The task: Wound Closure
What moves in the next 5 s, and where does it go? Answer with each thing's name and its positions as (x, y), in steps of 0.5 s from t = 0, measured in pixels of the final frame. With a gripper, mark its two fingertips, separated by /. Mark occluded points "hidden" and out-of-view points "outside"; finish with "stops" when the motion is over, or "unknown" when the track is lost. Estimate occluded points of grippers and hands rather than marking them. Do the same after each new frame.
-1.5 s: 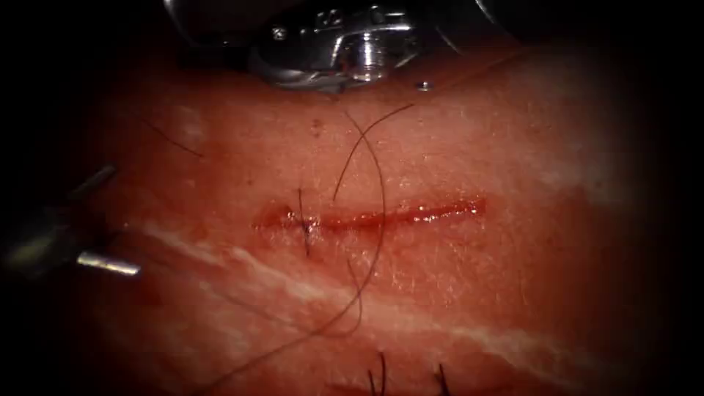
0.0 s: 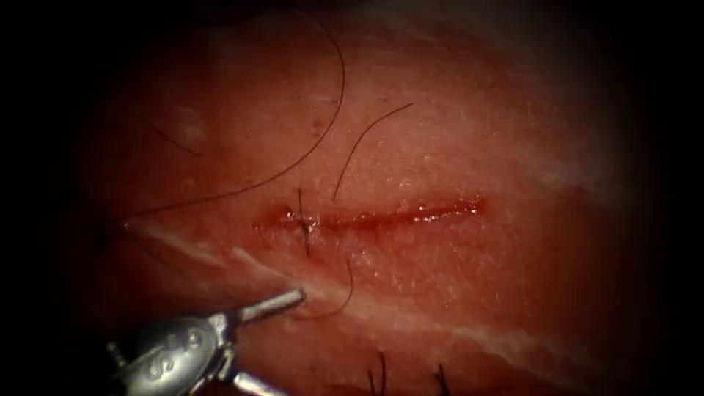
black suture thread: (269, 181) (269, 181) (269, 181) (273, 185) (278, 190) (280, 193) (280, 195) (279, 198) (286, 200) stops
left gripper: (304, 295)/(293, 395) (287, 290)/(280, 366) (270, 286)/(267, 335) (289, 284)/(287, 318) (317, 283)/(317, 305) (333, 285)/(333, 299) (329, 295)/(328, 310) (328, 305)/(328, 320) (313, 260)/(315, 361) (274, 205)/(280, 290) (238, 151)/(261, 236)
right gripper: outside outside (297, 30)/(297, 36) (334, 106)/(331, 143) (381, 202)/(374, 277) (368, 280)/(363, 369) (323, 309)/(326, 375) (315, 321)/(315, 335) (387, 289)/(387, 304) (433, 303)/(433, 316) (453, 308)/(453, 320)

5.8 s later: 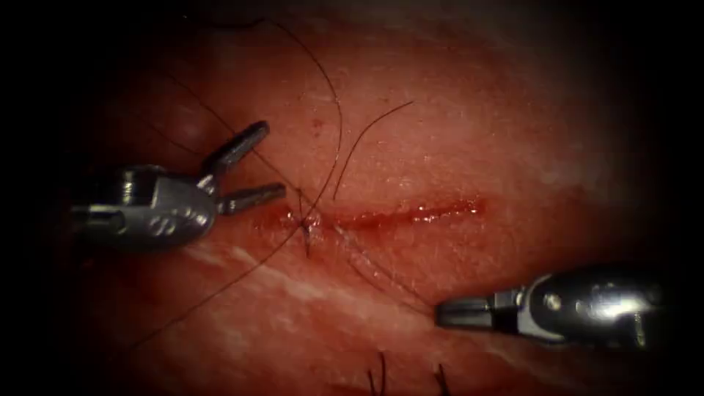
black suture thread: (287, 201) (290, 199) (293, 197) (295, 195) (297, 195) (297, 192) (293, 190) stops
left gripper: (266, 126)/(285, 190) (291, 139)/(304, 183) (316, 152)/(322, 176) (334, 166)/(336, 178) (341, 183)/(342, 192) (339, 229)/(341, 238) (323, 221)/(324, 232) (308, 183)/(310, 195) (334, 171)/(337, 182) (329, 182)/(331, 192) (332, 218)/(334, 225)
right gripper: (436, 310)/(436, 322) (451, 264)/(449, 296) (466, 218)/(462, 270) (424, 201)/(420, 249) (295, 227)/(295, 238) (322, 168)/(300, 224) (326, 165)/(299, 236) (315, 196)/(292, 263) (309, 207)/(288, 277) (318, 196)/(299, 268) (334, 188)/(319, 235)

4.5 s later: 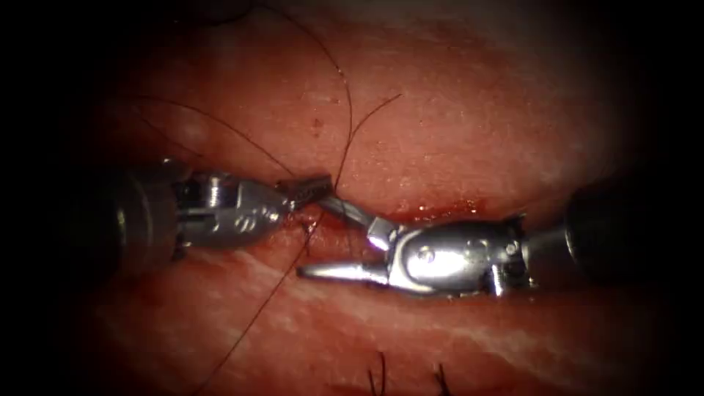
left gripper: (329, 179)/(331, 190) (332, 215)/(334, 223) (344, 228)/(346, 237) (341, 204)/(344, 215) (334, 196)/(336, 208) (317, 189)/(320, 201) (300, 91)/(300, 102) (326, 15)/(326, 21) outside outside outside
right gripper: (317, 197)/(298, 271) (333, 189)/(318, 238) (345, 161)/(319, 198) (355, 140)/(327, 173) (345, 126)/(325, 151) (315, 133)/(309, 143) (312, 199)/(307, 209) (323, 252)/(317, 261) (329, 278)/(323, 287) (331, 298)/(326, 307) (334, 318)/(329, 327)

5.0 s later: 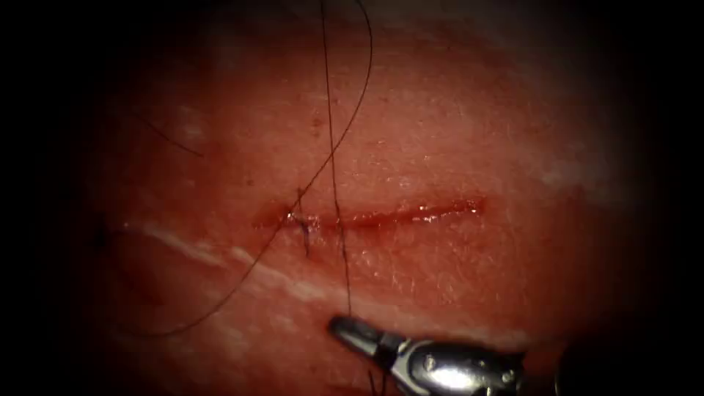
black suture thread: (297, 187) (297, 188) (298, 189) (293, 197) (282, 212) (280, 220) (280, 232) (274, 228) (264, 215) stops
left gripper: outside outside outside outside (249, 138)/(249, 151) (268, 185)/(268, 199) (318, 270)/(317, 284) (262, 251)/(262, 264) (136, 163)/(136, 175) (201, 174)/(202, 186) (207, 178)/(208, 191)
right gripper: (334, 319)/(329, 328) (334, 340)/(329, 348) (346, 343)/(329, 370) (394, 330)/(364, 390) (438, 320)/(416, 387) (433, 265)/(415, 332) (419, 171)/(412, 229) (386, 157)/(383, 202) (341, 197)/(338, 227) (372, 181)/(370, 210) (324, 118)/(309, 179)

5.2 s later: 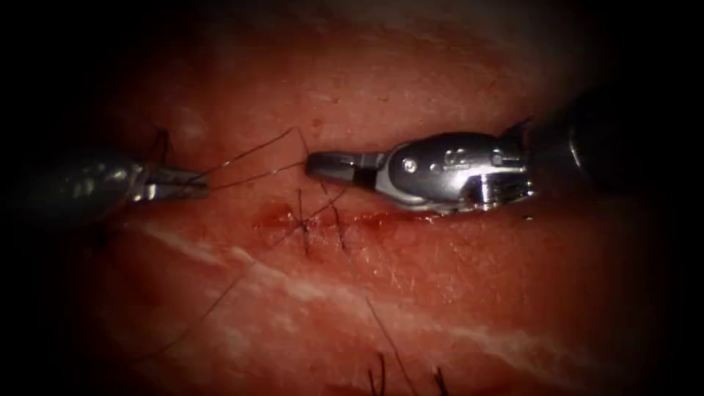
black suture thread: (266, 215) (259, 212) (253, 214) (252, 230) (252, 236) (264, 238) (269, 235) (269, 232) (265, 234) stops
left gripper: (207, 178)/(208, 192) (230, 147)/(231, 161) (242, 134)/(242, 149) (251, 173)/(251, 187) (271, 215)/(271, 228) (329, 264)/(329, 279) (376, 266)/(376, 279) (378, 240)/(378, 252) (363, 227)/(363, 238) (361, 219)/(361, 229) (357, 217)/(357, 228)
right gripper: (307, 160)/(306, 169) (164, 263)/(164, 273) (93, 301)/(93, 346) (222, 229)/(214, 304) (338, 202)/(330, 277) (356, 216)/(356, 225) (319, 184)/(320, 195) (309, 190)/(312, 201) (324, 222)/(330, 233) (352, 253)/(363, 262) (345, 288)/(397, 312)

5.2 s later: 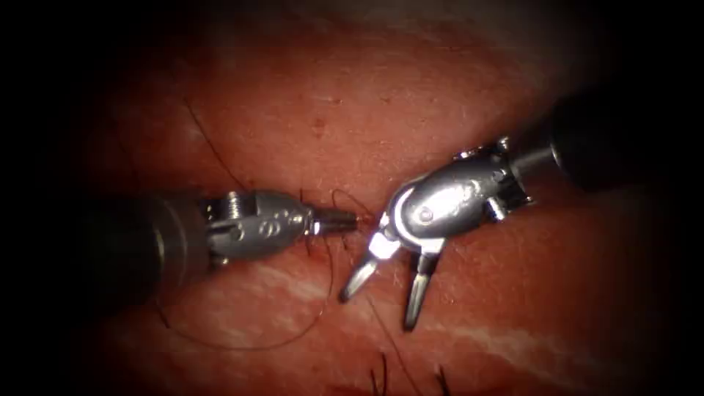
black suture thread: (262, 240) (262, 242) (262, 241) (263, 241) (264, 240) (261, 239) (261, 242) (259, 247) (258, 249) (256, 250) (251, 251)
left gripper: (356, 217)/(356, 228) (354, 219)/(354, 231) (350, 224)/(350, 236) (347, 230)/(347, 241) (344, 235)/(344, 246) (331, 287)/(331, 298) (301, 348)/(301, 361) (276, 384)/(276, 390) outside outside outside
right gripper: (342, 299)/(408, 329) (352, 336)/(413, 356) (361, 338)/(407, 353) (369, 331)/(400, 341) (378, 325)/(392, 329) (371, 279)/(382, 284) (352, 218)/(363, 225) (344, 171)/(352, 180) (340, 151)/(347, 161) (334, 138)/(339, 149) (326, 123)/(329, 134)

